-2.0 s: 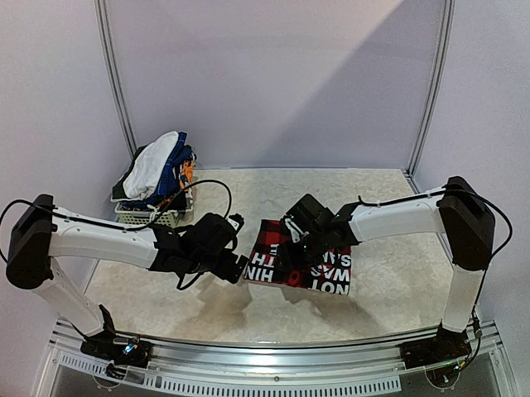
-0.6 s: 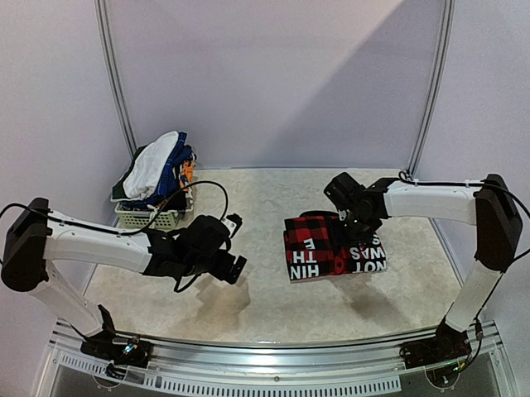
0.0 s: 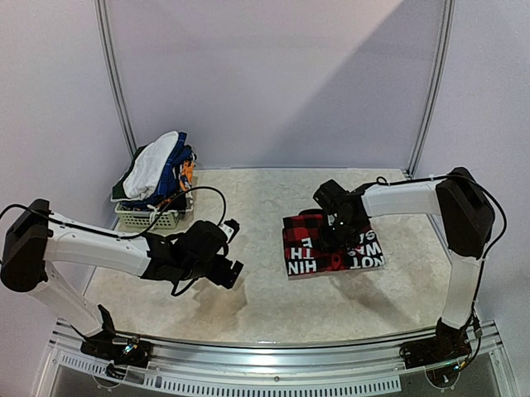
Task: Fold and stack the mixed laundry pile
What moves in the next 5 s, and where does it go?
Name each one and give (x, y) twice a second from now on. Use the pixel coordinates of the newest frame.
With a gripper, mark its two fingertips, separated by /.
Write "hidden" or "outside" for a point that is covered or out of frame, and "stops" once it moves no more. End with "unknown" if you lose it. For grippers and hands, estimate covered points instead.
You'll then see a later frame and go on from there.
red and black plaid shirt with white lettering: (332, 244) (345, 224) (359, 207) (369, 197) (383, 190) stops
robot's left gripper: (213, 251)/(241, 268) (213, 251)/(241, 268) (211, 252)/(239, 269) (209, 251)/(237, 268) (209, 251)/(237, 268) (211, 253)/(239, 270) (212, 236)/(242, 252) (180, 195)/(214, 205) (127, 179)/(156, 175) (107, 187)/(127, 174) (113, 186)/(127, 175)
robot's right gripper: (324, 248)/(343, 245) (339, 226)/(357, 226) (356, 206)/(372, 206) (367, 196)/(382, 197) (381, 188)/(397, 188) (378, 173)/(395, 173) (370, 163)/(392, 163) (331, 148)/(359, 148) (326, 179)/(353, 177) (334, 193)/(360, 192) (338, 203)/(364, 201)

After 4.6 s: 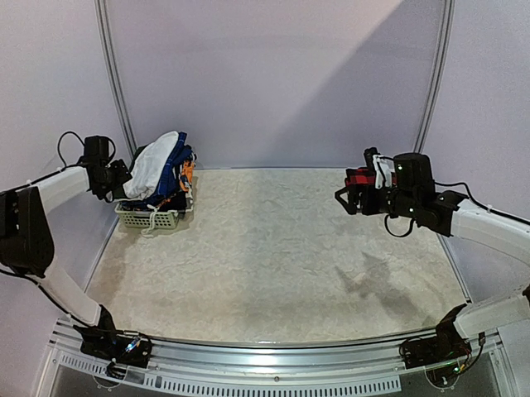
white T-shirt with dark green sleeves: (147, 167) (147, 167) (147, 167) (146, 167) (146, 165) (157, 166) (217, 203) (290, 264) stops
robot's left gripper: (108, 187)/(126, 175) (114, 185)/(128, 175) (121, 190)/(129, 184) (125, 182)/(125, 182) (122, 155)/(122, 154) (167, 111)/(168, 111) (285, 153)/(287, 154) (299, 227)/(320, 246) (274, 232)/(294, 247) (239, 245)/(262, 255) (204, 245)/(231, 253)
robot's right gripper: (335, 195)/(362, 193) (338, 204)/(364, 202) (338, 204)/(364, 203) (338, 206)/(364, 204) (339, 207)/(366, 206) (346, 194)/(373, 194) (387, 170)/(417, 179) (388, 180)/(417, 190) (352, 216)/(379, 219) (310, 245)/(334, 238) (264, 274)/(286, 256)

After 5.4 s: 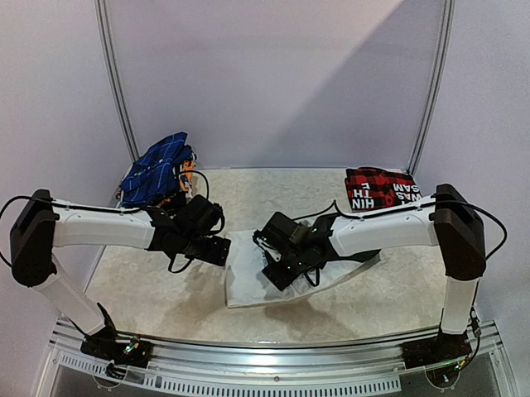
white T-shirt with dark green sleeves: (290, 264) (292, 260) (301, 243) (310, 225) (318, 214) (316, 218) stops
robot's left gripper: (201, 246)/(227, 253) (201, 247)/(226, 255) (204, 244)/(229, 250) (228, 234)/(251, 244) (274, 228)/(295, 249) (301, 229)/(318, 250) (308, 218)/(320, 235) (308, 223)/(315, 233) (300, 229)/(307, 240) (306, 223)/(314, 234) (309, 222)/(317, 233)
robot's right gripper: (270, 280)/(288, 263) (278, 274)/(283, 268) (292, 245)/(293, 245) (339, 145)/(340, 145) (357, 126)/(358, 125) (357, 125)/(358, 125) (356, 126)/(358, 125) stops

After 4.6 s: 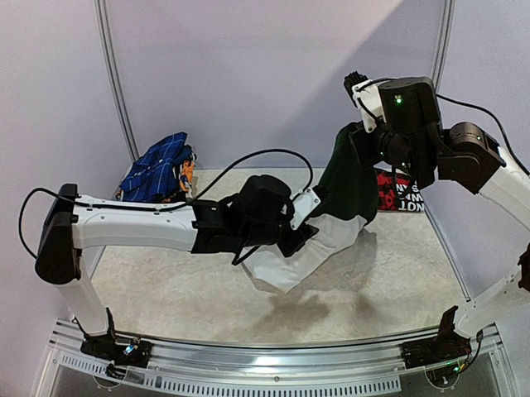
white T-shirt with dark green sleeves: (316, 219) (316, 219) (316, 219) (316, 212) (311, 196) (300, 184) (292, 163) (285, 156) (286, 200) (277, 224) (271, 241)
robot's left gripper: (308, 219)/(316, 231) (309, 225)/(317, 236) (310, 227)/(310, 227) (275, 208)/(275, 208) (174, 154)/(174, 154) (118, 118)/(118, 118) (76, 59)/(76, 59) (50, 24)/(50, 24) (151, 90)/(151, 90) (188, 181)/(188, 181) (192, 175)/(192, 175)
robot's right gripper: (355, 128)/(356, 128) (355, 129)/(356, 129) (355, 129)/(356, 129) (370, 123)/(371, 122) (421, 95)/(422, 95) (479, 64)/(480, 64) outside outside (386, 21)/(387, 20) (332, 139)/(333, 138) (329, 132)/(330, 132)

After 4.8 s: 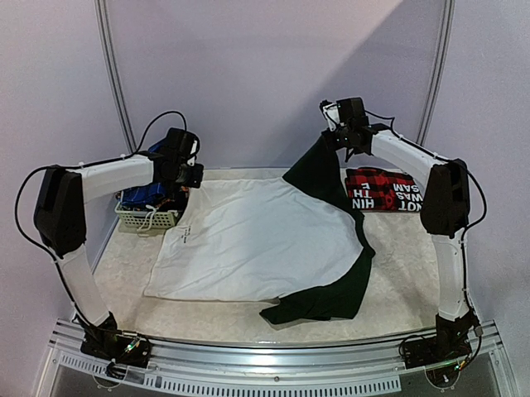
white T-shirt with dark green sleeves: (271, 240) (271, 243) (271, 246) (271, 246) (271, 246) (271, 246) (271, 246) (276, 248) (286, 252) stops
robot's left gripper: (192, 176)/(192, 176) (186, 169)/(202, 171) (179, 166)/(209, 167) (187, 206)/(214, 210) (184, 248)/(209, 255) (172, 255)/(197, 260) (159, 257)/(181, 259) (161, 258)/(181, 260) (165, 267)/(184, 270) (176, 272)/(189, 273) (186, 245)/(186, 245)
robot's right gripper: (330, 136)/(330, 135) (316, 129)/(334, 124) (317, 156)/(343, 151) (328, 181)/(357, 178) (347, 252)/(378, 250) (357, 258)/(383, 263) (357, 260)/(373, 265) (377, 263)/(378, 263) (395, 258)/(396, 259) stops

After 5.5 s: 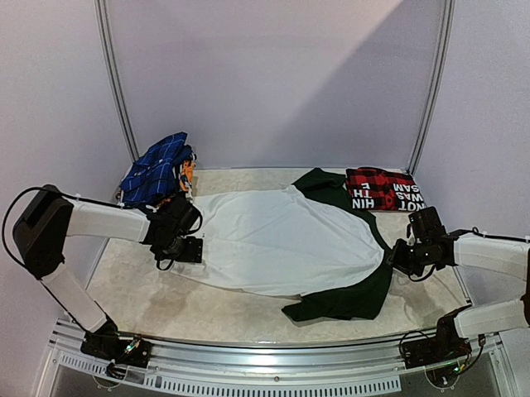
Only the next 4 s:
robot's left gripper: (172, 254)/(198, 255) (154, 259)/(181, 258) (160, 279)/(179, 277) (168, 275)/(180, 273) (171, 271)/(180, 270) (175, 270)/(175, 270) (164, 280)/(164, 280) stops
robot's right gripper: (388, 260)/(394, 264) (376, 262)/(391, 268) (376, 275)/(393, 280) (376, 279)/(393, 286) (375, 281)/(392, 288) (373, 284)/(391, 290) (368, 295)/(385, 300) (367, 301)/(375, 303) (380, 288)/(380, 288)

